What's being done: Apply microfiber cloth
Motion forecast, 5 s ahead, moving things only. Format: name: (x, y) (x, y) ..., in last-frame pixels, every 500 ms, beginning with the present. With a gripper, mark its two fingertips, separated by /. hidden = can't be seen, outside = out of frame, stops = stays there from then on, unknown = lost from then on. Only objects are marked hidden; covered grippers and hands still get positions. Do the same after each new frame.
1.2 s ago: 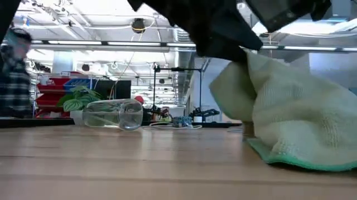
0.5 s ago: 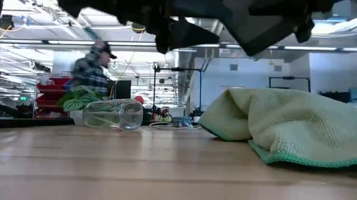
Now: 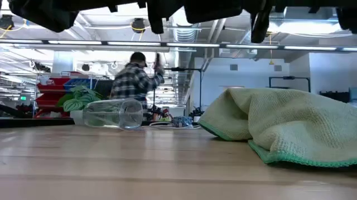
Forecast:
black smartphone: (212, 2) (209, 5) (167, 55) (120, 104) (94, 111) (83, 115) (80, 122) (71, 131) (66, 133) stops
left gripper: (215, 0)/(208, 6) (212, 0)/(207, 4) (178, 46)/(172, 49) (139, 92)/(131, 95) (117, 89)/(103, 99) (98, 84)/(84, 100) (78, 102)/(65, 112) (81, 48)/(79, 68) (87, 2)/(96, 24) (85, 0)/(100, 6) (81, 1)/(92, 17)
right gripper: (215, 0)/(219, 4) (219, 0)/(224, 4) (241, 0)/(237, 9) (266, 0)/(251, 15) (271, 0)/(253, 19) (272, 0)/(254, 21) (260, 1)/(249, 25) (269, 1)/(258, 20) (286, 2)/(278, 12) (296, 4)/(297, 9) (301, 15)/(303, 18)

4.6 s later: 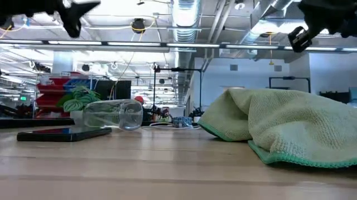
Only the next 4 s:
left gripper: (85, 0)/(100, 3) (80, 1)/(90, 21) (81, 23)/(94, 40) (84, 35)/(95, 48) stops
right gripper: (298, 5)/(301, 8) (302, 18)/(304, 20) (284, 46)/(286, 48) (281, 48)/(283, 49) stops

